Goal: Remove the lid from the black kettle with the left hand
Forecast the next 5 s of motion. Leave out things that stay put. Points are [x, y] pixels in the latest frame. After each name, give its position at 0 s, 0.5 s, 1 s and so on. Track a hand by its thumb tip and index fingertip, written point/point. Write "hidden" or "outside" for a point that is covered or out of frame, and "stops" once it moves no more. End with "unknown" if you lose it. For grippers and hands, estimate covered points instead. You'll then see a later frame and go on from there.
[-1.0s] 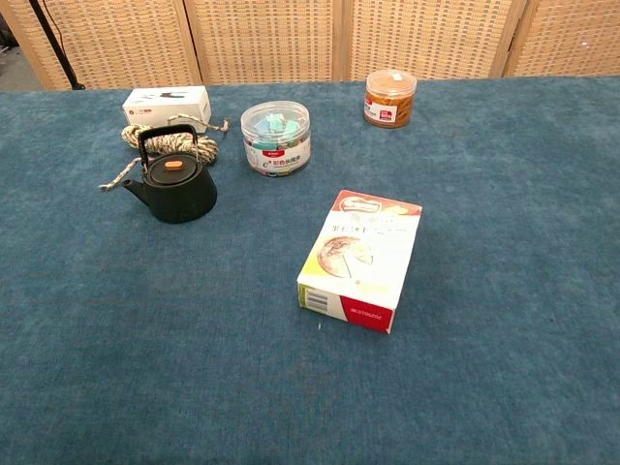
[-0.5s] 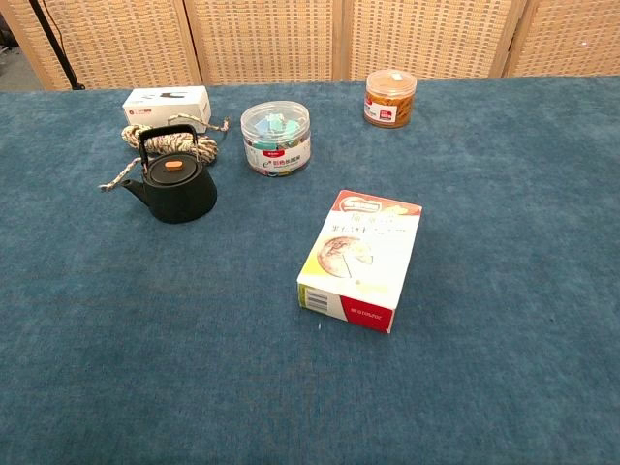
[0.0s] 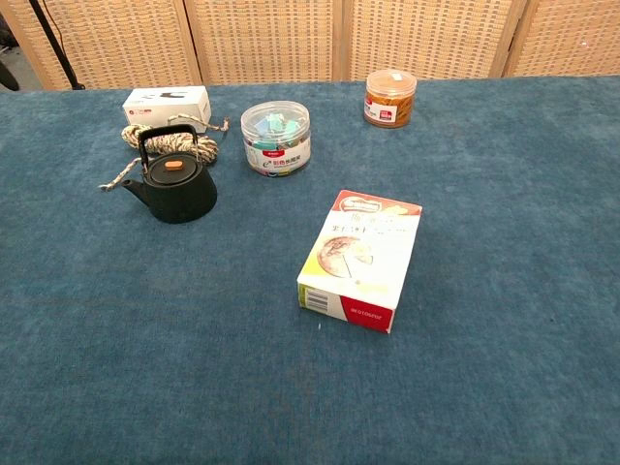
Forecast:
black kettle lid with orange knob: [172, 170] [172, 170] [172, 170] [172, 170] [172, 170] [170, 170] [169, 160] [142, 156] [90, 193] [92, 219] [95, 221]
left hand: [0, 114]/[16, 88] [117, 151]/[132, 130] [144, 155]/[155, 140] [160, 164]/[169, 148] [167, 174]/[174, 156] [167, 177]/[173, 160] [164, 164]/[171, 147] [133, 161]/[141, 142] [81, 198]/[89, 179] [73, 222]/[80, 192] [24, 211]/[30, 117]

